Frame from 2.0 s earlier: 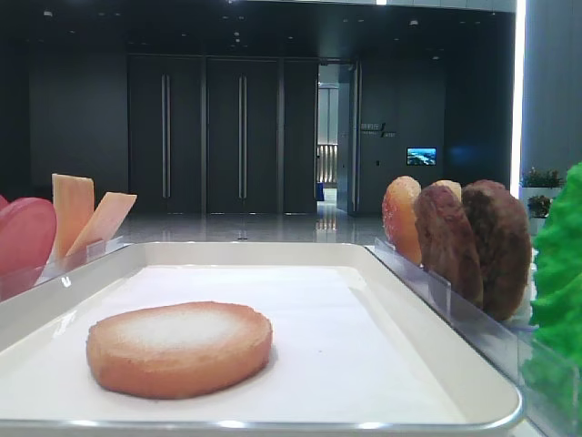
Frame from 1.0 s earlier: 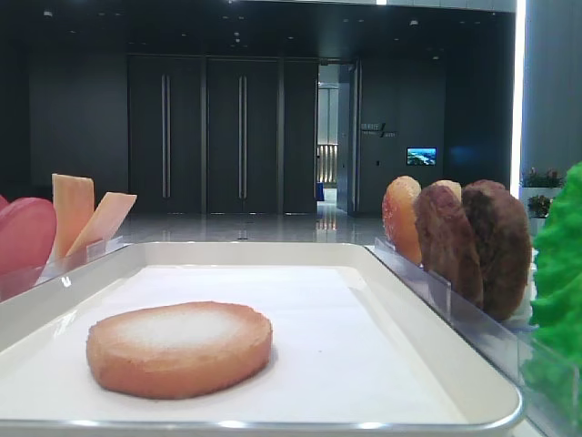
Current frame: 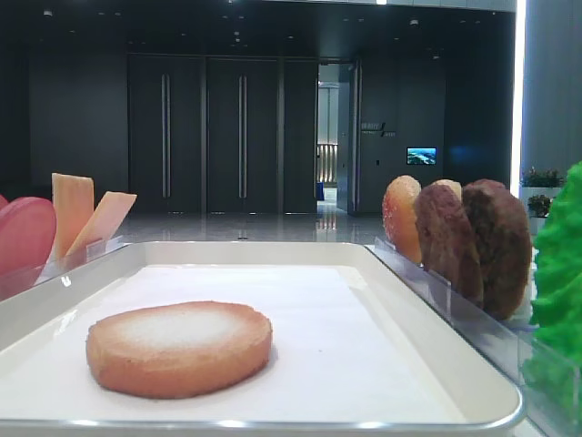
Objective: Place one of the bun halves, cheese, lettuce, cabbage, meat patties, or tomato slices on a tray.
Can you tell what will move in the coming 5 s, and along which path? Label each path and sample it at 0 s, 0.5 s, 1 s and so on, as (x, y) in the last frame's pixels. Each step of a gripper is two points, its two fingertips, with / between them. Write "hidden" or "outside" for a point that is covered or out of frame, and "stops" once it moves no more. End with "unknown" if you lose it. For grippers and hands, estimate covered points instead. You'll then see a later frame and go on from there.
green lettuce leaf: (569, 282) (569, 282) (569, 282) (569, 282) (569, 282) (569, 282) (569, 282) (569, 282) (569, 282) (569, 281) (523, 196)

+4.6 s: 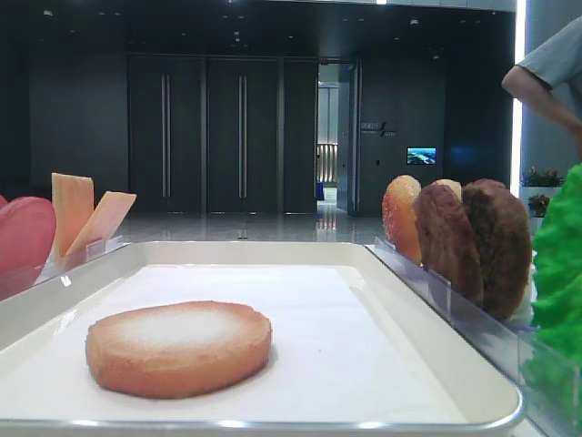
green lettuce leaf: (569, 280) (512, 175) (455, 70) (275, 52) (124, 100) (102, 131) (105, 158) (109, 188) (116, 221) (123, 255) (132, 278)
robot's right gripper: outside outside outside outside outside (99, 36)/(100, 37) (120, 63)/(121, 65) (102, 118)/(103, 119) (101, 152)/(102, 153) (128, 166)/(128, 167) (144, 188)/(144, 189)

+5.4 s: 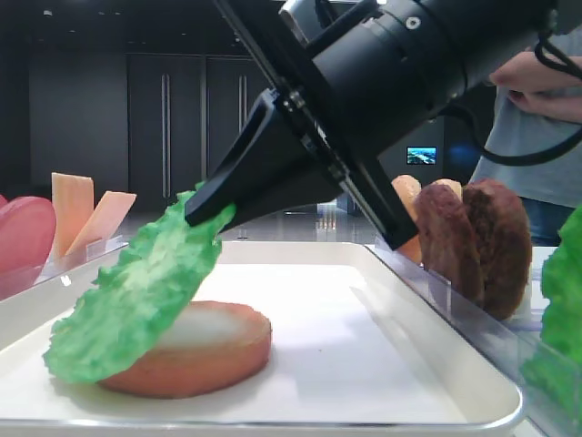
green lettuce leaf: (138, 291) (158, 305) (171, 318) (173, 324) stops
robot's right gripper: (160, 207)/(160, 208) (186, 235)/(192, 241) (157, 218)/(228, 276) (176, 60)/(250, 140) outside/(411, 51) outside outside stops

